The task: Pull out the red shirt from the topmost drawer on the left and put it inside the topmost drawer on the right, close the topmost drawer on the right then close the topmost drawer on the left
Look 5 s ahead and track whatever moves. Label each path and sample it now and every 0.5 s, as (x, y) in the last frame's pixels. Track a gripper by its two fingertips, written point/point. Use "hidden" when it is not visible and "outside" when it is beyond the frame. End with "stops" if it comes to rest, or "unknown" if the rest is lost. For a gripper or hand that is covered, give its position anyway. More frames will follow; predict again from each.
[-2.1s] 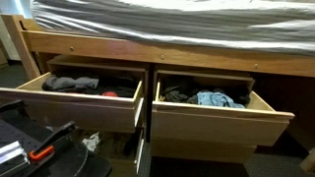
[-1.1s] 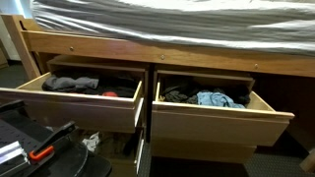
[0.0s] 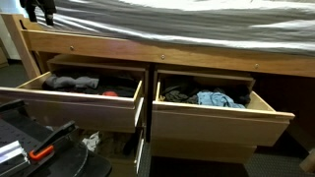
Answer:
black two-finger gripper: (33, 21)/(50, 25) (40, 29)/(54, 33) (54, 47)/(62, 49) (52, 51)/(62, 52) (53, 67)/(70, 66) (55, 70)/(75, 68) (57, 73)/(82, 71) (67, 77)/(90, 75) (79, 82)/(99, 79) (91, 86)/(108, 83) (94, 90)/(112, 88)

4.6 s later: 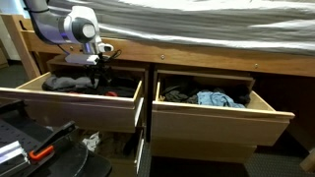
red shirt: (103, 97) (103, 97) (103, 97) (103, 97) (103, 97) (103, 97) (105, 97) (108, 95) (115, 91) (129, 83) (150, 75)
black two-finger gripper: (93, 87)/(110, 84) (94, 91)/(112, 89) (95, 96)/(114, 94) (101, 100)/(116, 100) (107, 100)/(111, 100) (109, 99)/(111, 99) (112, 94)/(115, 93) (116, 83)/(118, 83) (123, 72)/(126, 71) (140, 54)/(143, 53) (168, 36)/(171, 35)

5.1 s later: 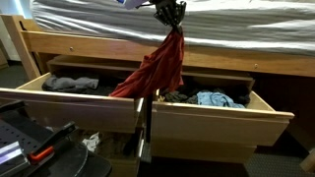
red shirt: (156, 73) (178, 56) (207, 58) (222, 53) (234, 51) (226, 56) (206, 66) (198, 73) (192, 76) (190, 78) (192, 78)
black two-finger gripper: (176, 31)/(179, 30) outside outside outside outside outside (209, 10)/(226, 12) (205, 12)/(224, 14) (197, 16)/(219, 18) (197, 19)/(216, 22) (202, 22)/(217, 25)

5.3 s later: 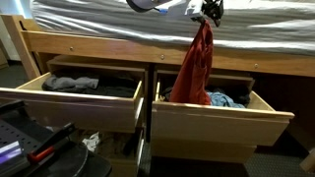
red shirt: (193, 79) (194, 78) (193, 80) (190, 84) (186, 89) (183, 93) (181, 96) stops
black two-finger gripper: (204, 24)/(218, 27) (204, 22)/(224, 24) (205, 27)/(225, 30) (202, 40)/(215, 45) (196, 47)/(205, 53) (191, 55)/(195, 61) (188, 65)/(190, 71) (189, 76)/(192, 84) (189, 85)/(191, 95) (186, 90)/(189, 101) (186, 96)/(188, 107)

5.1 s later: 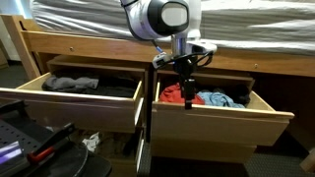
red shirt: (181, 96) (181, 96) (181, 96) (181, 95) (180, 95) (180, 94) (180, 93) (179, 92) (179, 92) (179, 91) (178, 88)
wooden drawer: (216, 114) (216, 114) (215, 113) (215, 113) (215, 112) (214, 111) (212, 108) (211, 106) (211, 106) (210, 104) (208, 101)
black two-finger gripper: (186, 97)/(188, 109) (178, 107)/(179, 119) (175, 109)/(176, 120) (173, 109)/(174, 121) (177, 104)/(178, 115) (177, 105)/(179, 116) (178, 103)/(179, 114) (178, 102)/(179, 112) (176, 103)/(177, 113) (174, 101)/(175, 111) (172, 97)/(172, 104)

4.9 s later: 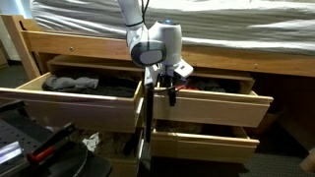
wooden drawer: (208, 101) (207, 99) (206, 97) (205, 95) (205, 95) (205, 95) (204, 94) (203, 93) (202, 92) stops
black two-finger gripper: (172, 98)/(172, 106) (172, 95)/(173, 101) (172, 91)/(174, 96) (173, 89)/(174, 93) (173, 91)/(174, 96) (173, 96)/(174, 100) (170, 96)/(171, 101) (170, 95)/(170, 99) (170, 91)/(168, 94) (170, 87)/(167, 91) (167, 84)/(163, 89)

